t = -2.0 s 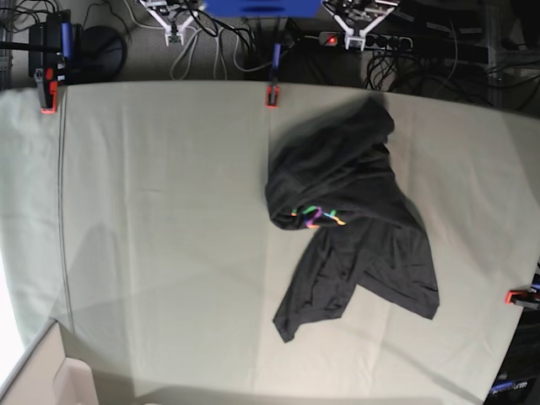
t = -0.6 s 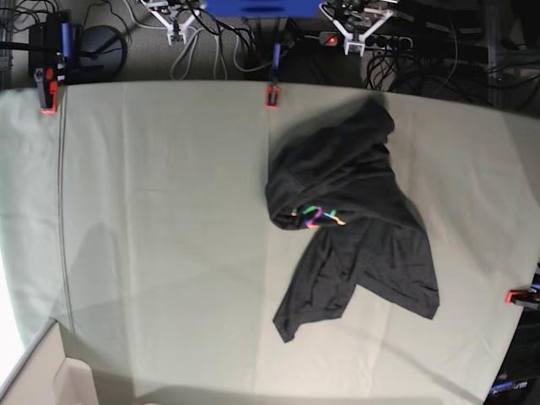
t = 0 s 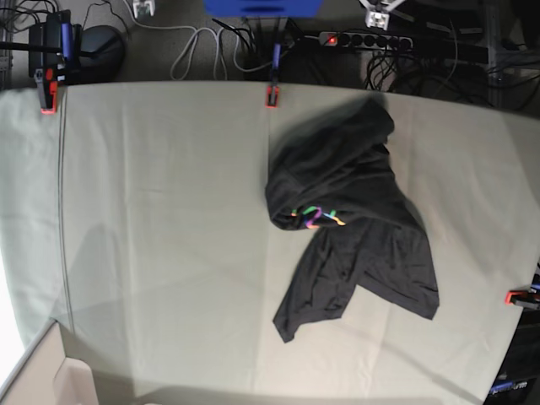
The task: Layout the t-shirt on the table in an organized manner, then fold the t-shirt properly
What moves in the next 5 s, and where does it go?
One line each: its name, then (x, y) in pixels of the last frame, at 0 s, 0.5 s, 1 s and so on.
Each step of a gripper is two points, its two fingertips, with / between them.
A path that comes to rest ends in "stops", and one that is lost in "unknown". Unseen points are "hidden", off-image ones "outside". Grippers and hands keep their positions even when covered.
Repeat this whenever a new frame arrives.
black t-shirt with colorful print: (354, 218) (354, 218) (354, 218) (354, 218) (354, 218) (354, 218) (354, 218) (353, 218) (334, 219) (305, 213) (280, 216)
robot's left gripper: (368, 5)/(368, 5) (383, 41)/(382, 41) (383, 75)/(376, 73) (393, 109)/(371, 107) (416, 119)/(395, 122) (402, 129)/(381, 131) (378, 127)/(357, 128) (320, 133)/(318, 133) (207, 199)/(205, 198) (109, 202)/(108, 200) (62, 218)/(47, 197)
robot's right gripper: outside (142, 34)/(141, 34) (164, 59)/(163, 60) (173, 64)/(160, 67) (180, 64)/(160, 69) (194, 59)/(174, 64) (194, 60)/(174, 64) (194, 59)/(174, 64) (192, 55)/(173, 59) (184, 53)/(164, 57) (184, 53)/(164, 57)

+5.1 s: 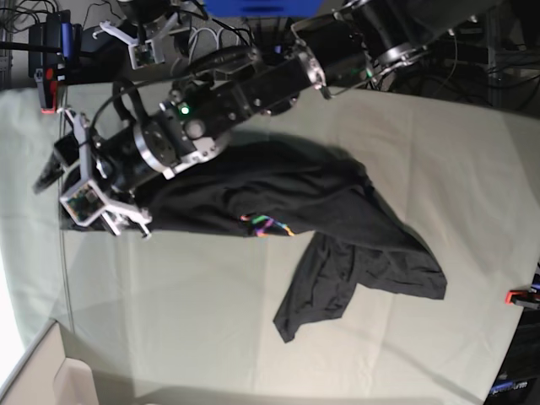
black t-shirt with colorful print: (275, 217) (281, 212) (281, 212) (281, 212) (281, 212) (272, 214) (263, 221) (260, 224) (260, 224) (260, 224) (287, 216)
robot's left gripper: (67, 222)/(45, 189) (355, 282)/(322, 280) (438, 248)/(415, 260) (426, 240)/(405, 254) (405, 258)/(405, 258) (377, 344)/(377, 344) (279, 387)/(279, 387) (349, 341)/(313, 344) (394, 249)/(364, 260) (383, 234)/(361, 242) (383, 252)/(381, 253)
robot's right gripper: (184, 53)/(165, 57) (186, 60)/(167, 64) (187, 62)/(167, 67) (187, 62)/(167, 67) (189, 63)/(169, 67) (187, 63)/(168, 67) (187, 62)/(168, 66) (186, 63)/(167, 66) (185, 78)/(166, 82) stops

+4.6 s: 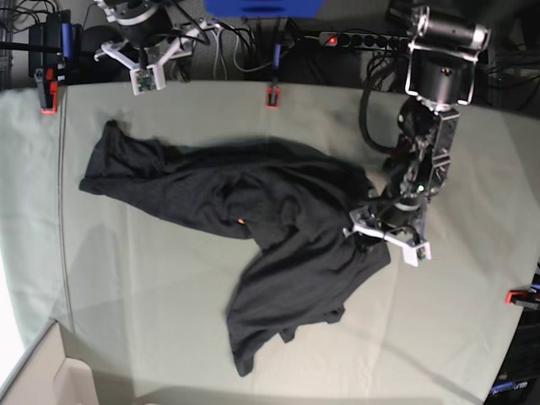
black t-shirt with colorful print: (260, 224) (294, 214) (328, 203) (337, 200) (339, 199) (341, 198) (341, 198) (341, 199) (342, 199) (344, 196) (348, 192)
robot's left gripper: (383, 236)/(361, 245) (407, 249)/(404, 250) (512, 204)/(510, 206) (511, 152)/(495, 169) (512, 115)/(485, 140) (514, 97)/(486, 120) (507, 102)/(481, 127) (492, 134)/(463, 156) (482, 135)/(466, 147) (498, 129)/(496, 130) (506, 134)/(505, 135)
robot's right gripper: (185, 77)/(166, 81) (179, 79)/(160, 82) (178, 83)/(159, 86) (180, 81)/(161, 85) (180, 80)/(161, 84) (181, 80)/(161, 83) (181, 79)/(161, 83) (181, 79)/(161, 83) (180, 79)/(161, 83) (174, 89)/(154, 93) (208, 143)/(167, 155)

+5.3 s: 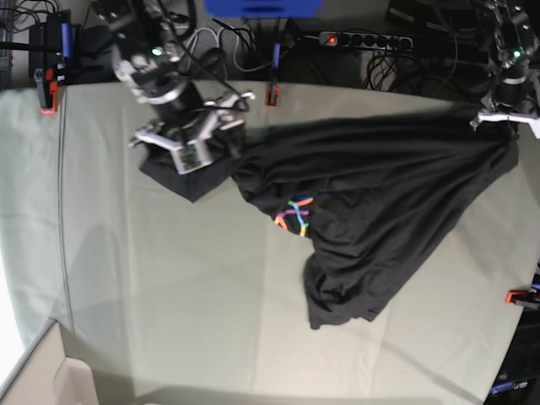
black t-shirt with colorful print: (348, 192) (348, 192) (348, 192) (356, 202) (344, 215) (339, 218) (345, 214) (347, 212) (349, 211) (341, 220) (282, 281)
robot's left gripper: (506, 134)/(505, 135) (506, 135)/(505, 136) (507, 140)/(505, 142) (517, 165)/(515, 167) outside/(538, 250) (506, 304)/(504, 305) (509, 220)/(507, 221) (507, 197)/(505, 198) (505, 196)/(503, 198) (519, 237)/(517, 238) (485, 389)/(483, 390)
robot's right gripper: (234, 153)/(195, 167) (239, 162)/(203, 175) (224, 165)/(216, 168) (219, 153)/(216, 154) (122, 204)/(120, 205) (167, 212)/(157, 216) (248, 171)/(228, 187) (246, 171)/(228, 187) (244, 175)/(239, 180) (190, 240)/(188, 242) (81, 357)/(78, 358)

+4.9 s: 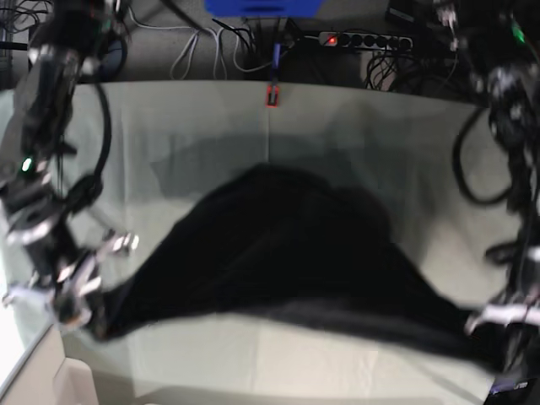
black t-shirt with colorful print: (289, 263) (253, 353) (218, 392) (224, 384) (240, 314) (276, 267) (291, 242) (330, 223) (390, 206) (386, 204) (383, 202)
robot's left gripper: (508, 357)/(505, 359) outside outside outside (471, 325)/(468, 326) (478, 194)/(476, 195) (520, 170)/(518, 171) outside outside outside outside
robot's right gripper: (101, 325)/(98, 327) outside outside outside (30, 328)/(28, 329) (86, 202)/(83, 203) (47, 164)/(45, 165) outside (51, 173)/(50, 173) (264, 140)/(248, 149) (353, 135)/(334, 159)

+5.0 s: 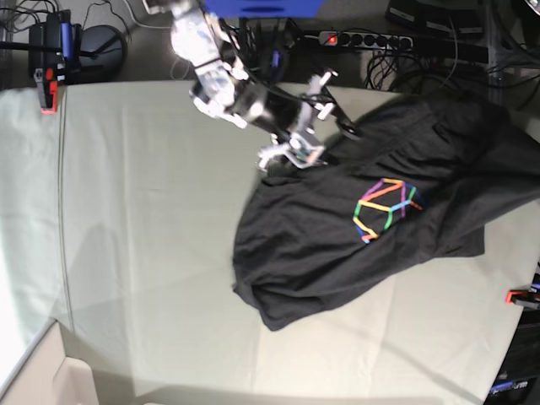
black t-shirt with colorful print: (383, 202) (381, 200) (381, 199) (376, 197) (362, 189) (329, 194) (341, 228) (344, 265) (326, 301) (308, 325) (295, 320)
robot's right gripper: (353, 135)/(334, 159) (348, 169)/(331, 191) (331, 152)/(314, 173) (297, 130)/(296, 132) (197, 208)/(195, 210) (78, 238)/(76, 239) (88, 302)/(86, 303) (96, 361)/(94, 362) (73, 397)/(71, 397) outside outside

